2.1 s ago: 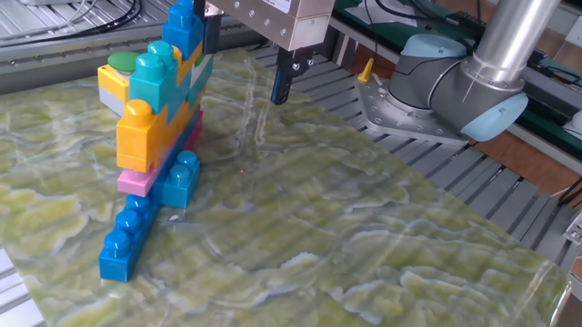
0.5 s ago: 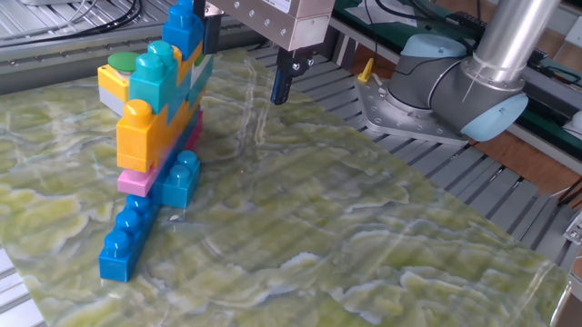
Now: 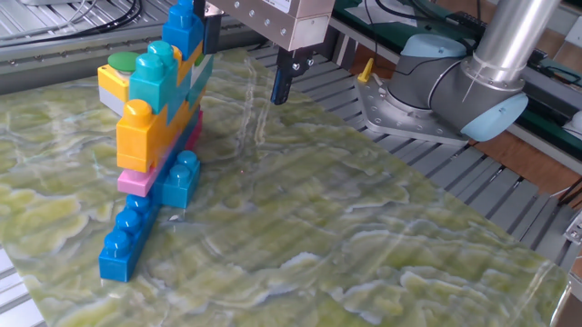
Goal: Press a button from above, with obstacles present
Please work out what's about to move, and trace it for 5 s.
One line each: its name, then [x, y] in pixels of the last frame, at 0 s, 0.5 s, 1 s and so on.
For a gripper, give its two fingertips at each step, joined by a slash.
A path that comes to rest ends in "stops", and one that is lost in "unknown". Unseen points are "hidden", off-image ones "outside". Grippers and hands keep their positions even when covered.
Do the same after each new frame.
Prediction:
gripper: [273, 98]/[208, 54] [273, 98]/[208, 55] [234, 80]/[230, 77] [227, 86]/[223, 83] [244, 79]/[240, 76] [252, 74]/[248, 72] [255, 73]/[251, 70] [256, 72]/[251, 69] [255, 72]/[251, 69] [248, 69]/[244, 66] [254, 69]/[249, 67]

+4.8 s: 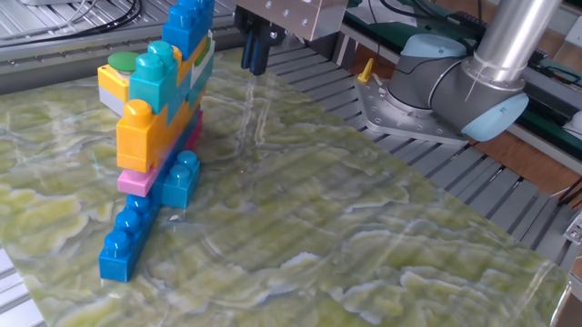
gripper: [251, 70]/[246, 67] [257, 69]/[252, 67] [259, 64]/[254, 62] [255, 66]/[249, 64] [251, 71]/[245, 68] [227, 29]/[221, 27] outside outside outside [82, 27]/[77, 25] [89, 45]/[85, 43]

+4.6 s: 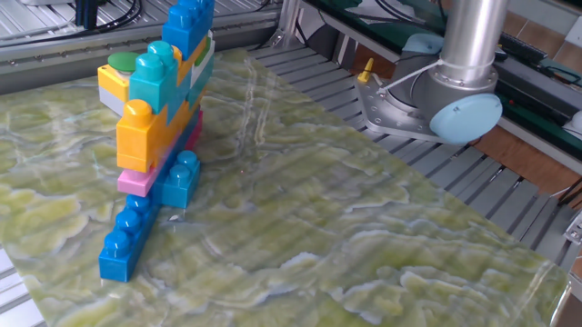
gripper: [83, 33]/[78, 32] [90, 48]/[86, 46] [95, 55]/[91, 54] [98, 48]/[94, 46] [98, 47]/[95, 45] [103, 50]/[100, 49] [109, 62]/[105, 61] [119, 63]/[116, 62] [124, 62]/[121, 60] stops

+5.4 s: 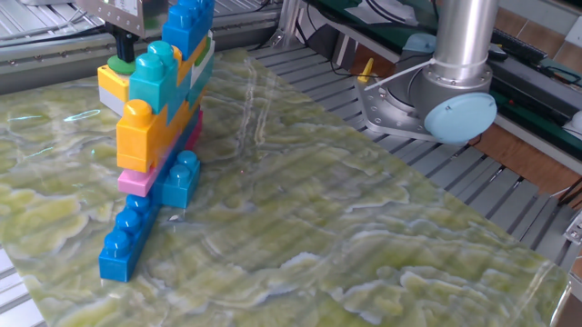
gripper: [125, 66]/[122, 64] [124, 68]/[121, 67] [121, 46]/[118, 45] [112, 38]/[108, 36] [84, 35]/[81, 34] [67, 36]/[63, 34] [60, 35]/[56, 33] [62, 34]/[58, 32] [68, 32]/[64, 30] [63, 31]/[59, 29] [57, 19]/[53, 17]

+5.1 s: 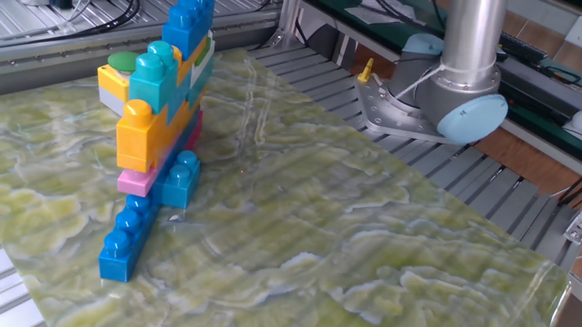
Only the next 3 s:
gripper: [57, 12]/[53, 10] outside [154, 16]/[150, 14] [192, 43]/[189, 41] [204, 70]/[201, 67] [207, 96]/[204, 93] [216, 110]/[212, 107]

